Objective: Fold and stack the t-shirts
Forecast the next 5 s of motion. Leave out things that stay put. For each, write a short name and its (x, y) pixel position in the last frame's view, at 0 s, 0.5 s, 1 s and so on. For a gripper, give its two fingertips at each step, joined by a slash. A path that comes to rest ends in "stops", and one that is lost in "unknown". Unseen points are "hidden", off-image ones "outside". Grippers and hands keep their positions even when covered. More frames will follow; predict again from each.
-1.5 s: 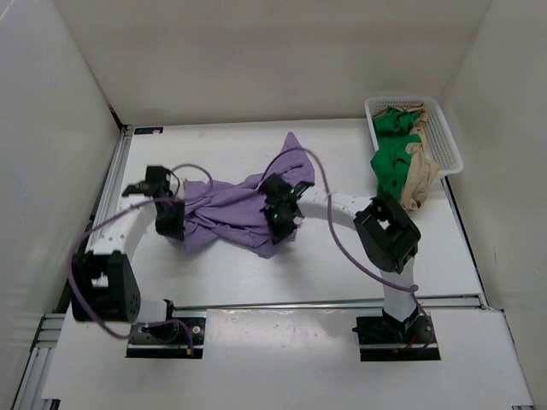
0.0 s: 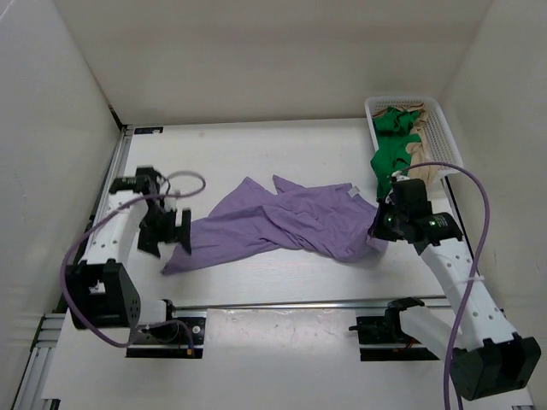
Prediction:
purple t-shirt: (286, 222) (286, 222) (286, 222) (278, 219) (288, 167) (287, 150) (262, 196) (259, 208) (259, 208) (254, 194) (246, 172)
robot's left gripper: (162, 255)/(190, 252) (243, 171)/(263, 175) (239, 179)/(255, 183) (247, 185)/(247, 185) (185, 78)/(185, 78) (176, 123)/(176, 123) (168, 245)/(168, 245) (163, 245)/(163, 245) (165, 245)/(165, 245) (161, 234)/(161, 234) (124, 60)/(124, 60)
robot's right gripper: (370, 230)/(370, 230) (361, 231)/(361, 231) (360, 232)/(360, 232) (361, 231)/(361, 231) (382, 84)/(382, 84) (354, 167)/(354, 167) (334, 282)/(350, 280) (347, 267)/(360, 273) (343, 272)/(356, 281) (339, 251)/(339, 251) (368, 81)/(368, 81)

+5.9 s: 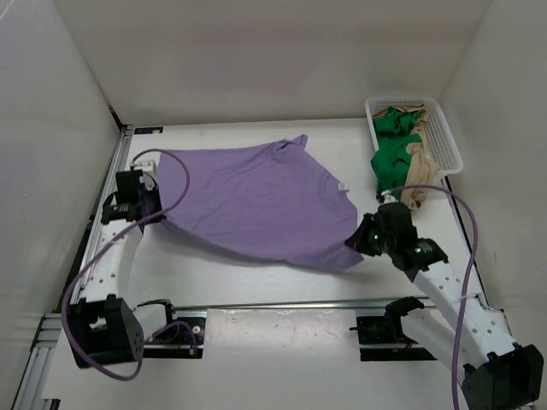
purple t-shirt: (261, 203) (268, 188) (276, 173) (278, 169) (255, 221) (250, 183) (254, 141) (273, 117) (262, 166) (255, 201) (254, 192)
robot's left gripper: (158, 214)/(158, 214) (149, 198)/(149, 198) (126, 56)/(126, 56) (159, 168)/(159, 168) (156, 257)/(156, 257) (157, 258)/(157, 258) (135, 65)/(135, 65) (155, 131)/(155, 131) (160, 232)/(160, 232) (153, 241)/(153, 241) (154, 232)/(154, 232)
robot's right gripper: (347, 242)/(347, 242) (341, 215)/(341, 215) (382, 32)/(382, 32) (346, 182)/(346, 182) (345, 276)/(345, 276) (339, 249)/(339, 249) (368, 62)/(368, 62) (343, 128)/(343, 128) (336, 237)/(336, 237) (343, 208)/(343, 208) (338, 184)/(338, 184)

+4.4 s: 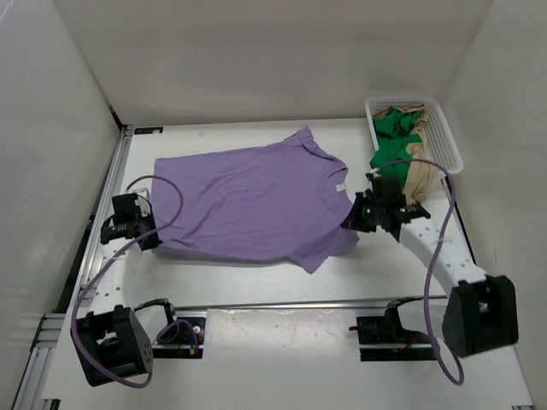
purple t-shirt: (255, 203) (255, 193) (253, 190) (252, 189) (251, 189) (251, 189) (252, 196) (254, 213) (257, 230) (258, 237) (258, 237)
robot's left gripper: (154, 242)/(154, 242) (153, 234)/(153, 234) (154, 226)/(154, 226) (141, 217)/(154, 214) (143, 249)/(162, 243) (151, 250)/(160, 247) (146, 244)/(146, 244) (137, 261)/(137, 261) (138, 290)/(139, 290) (115, 238)/(140, 229) (140, 194)/(160, 188)
robot's right gripper: (343, 224)/(343, 224) (336, 189)/(336, 189) (336, 177)/(336, 177) (334, 164)/(339, 165) (342, 195)/(356, 200) (342, 209)/(352, 214) (350, 222)/(350, 222) (361, 241)/(361, 241) (365, 280)/(365, 280) (349, 225)/(368, 235) (300, 155)/(318, 159)

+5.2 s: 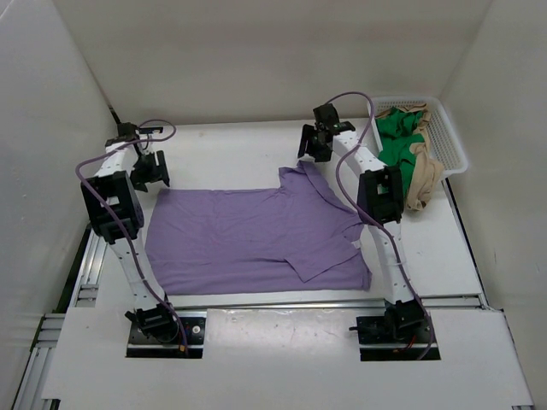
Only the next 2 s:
robot's left gripper: (148, 190)/(168, 185) (153, 194)/(166, 191) (162, 193)/(162, 193) stops
robot's right gripper: (299, 157)/(314, 161) (299, 160)/(312, 163) (299, 154)/(312, 156) (301, 163)/(311, 163) (309, 167)/(309, 167)

